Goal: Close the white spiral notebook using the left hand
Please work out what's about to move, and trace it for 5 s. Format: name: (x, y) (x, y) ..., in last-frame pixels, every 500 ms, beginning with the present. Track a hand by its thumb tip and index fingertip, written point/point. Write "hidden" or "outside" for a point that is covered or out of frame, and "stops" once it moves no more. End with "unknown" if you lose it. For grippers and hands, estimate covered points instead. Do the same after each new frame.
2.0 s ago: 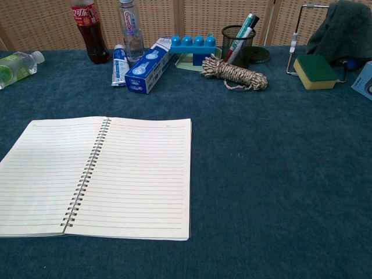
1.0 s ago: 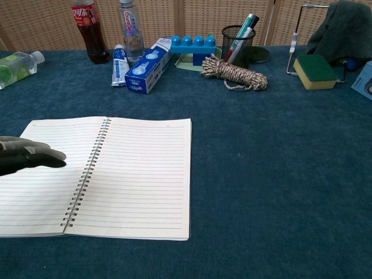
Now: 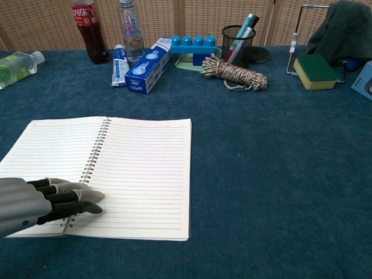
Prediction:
white spiral notebook: (93, 177) (67, 191) (38, 199) (35, 201) (35, 201) (36, 203) (37, 205) stops
left robot hand: (20, 278)/(102, 210) (0, 278)/(60, 231) (0, 278)/(0, 242) (0, 278)/(22, 216) (0, 278)/(60, 238) (0, 278)/(57, 261) (0, 278)/(33, 276) (0, 278)/(40, 276) (0, 278)/(62, 277) (16, 278)/(84, 272) (30, 278)/(75, 277)

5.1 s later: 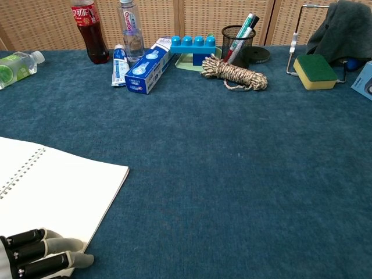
white spiral notebook: (39, 205) (38, 202) (35, 186) (29, 161) (22, 134) (15, 115) (4, 124) stops
left robot hand: (32, 278)/(71, 278) (29, 278)/(57, 278) (18, 263)/(30, 241) outside outside outside outside outside outside outside outside

